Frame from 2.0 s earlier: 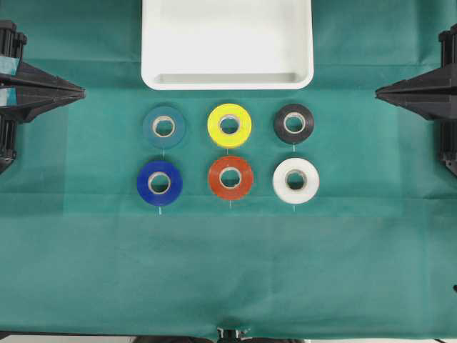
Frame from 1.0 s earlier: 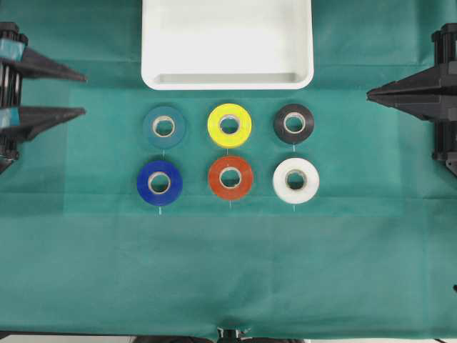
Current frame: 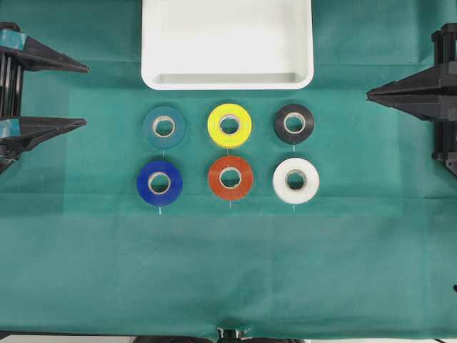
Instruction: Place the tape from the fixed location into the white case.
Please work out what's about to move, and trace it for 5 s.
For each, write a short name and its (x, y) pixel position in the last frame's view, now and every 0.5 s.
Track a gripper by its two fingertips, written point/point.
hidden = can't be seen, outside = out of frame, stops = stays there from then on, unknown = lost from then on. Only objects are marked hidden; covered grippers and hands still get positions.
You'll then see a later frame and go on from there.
robot's left gripper: (89, 64)/(84, 131) (88, 53)/(87, 119) (87, 39)/(90, 104) (125, 35)/(129, 100) (226, 26)/(232, 92) (251, 32)/(256, 97) (238, 48)/(244, 108) (214, 59)/(226, 116) (217, 62)/(229, 121) (216, 67)/(236, 121) (223, 75)/(249, 126)

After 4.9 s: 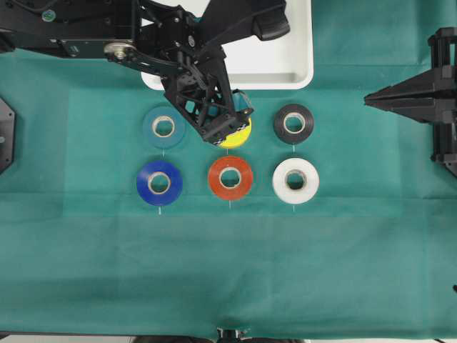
yellow tape roll: (229, 126) (229, 126) (229, 126) (229, 126) (229, 126) (229, 126) (228, 124) (227, 121) (227, 121) (226, 119) (224, 118)
robot's left gripper: (223, 74)/(248, 126) (223, 75)/(248, 126) (223, 82)/(247, 132) (230, 109)/(251, 154) (228, 114)/(248, 157) (226, 117)/(246, 158) (226, 120)/(247, 159) (231, 132)/(237, 141) stops

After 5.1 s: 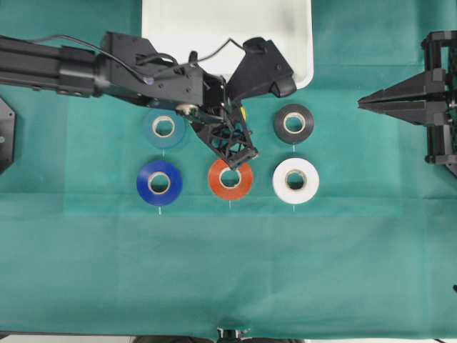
yellow tape roll: (224, 117) (223, 106) (220, 94) (214, 88) (213, 87) (213, 86) (212, 82) hidden hidden hidden (215, 13)
robot's left gripper: (230, 129)/(236, 139) (228, 118)/(234, 129) (228, 108)/(234, 120) (218, 101)/(224, 114) (218, 101)/(225, 114) (219, 100)/(225, 113) (218, 76)/(225, 89) (210, 15)/(219, 26) (208, 6)/(217, 17) (213, 5)/(221, 16) (223, 28)/(231, 37)

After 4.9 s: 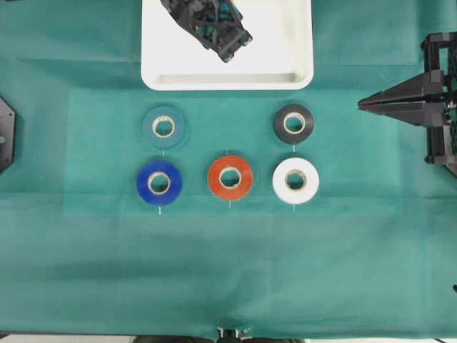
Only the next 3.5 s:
yellow tape roll: (215, 10) (219, 32) (220, 39) stops
robot's left gripper: (221, 25)/(229, 34) (227, 36)/(234, 44) (227, 43)/(234, 51) (223, 33)/(241, 59) (213, 32)/(240, 66) (214, 18)/(242, 56) (212, 11)/(241, 50) (211, 12)/(240, 51)

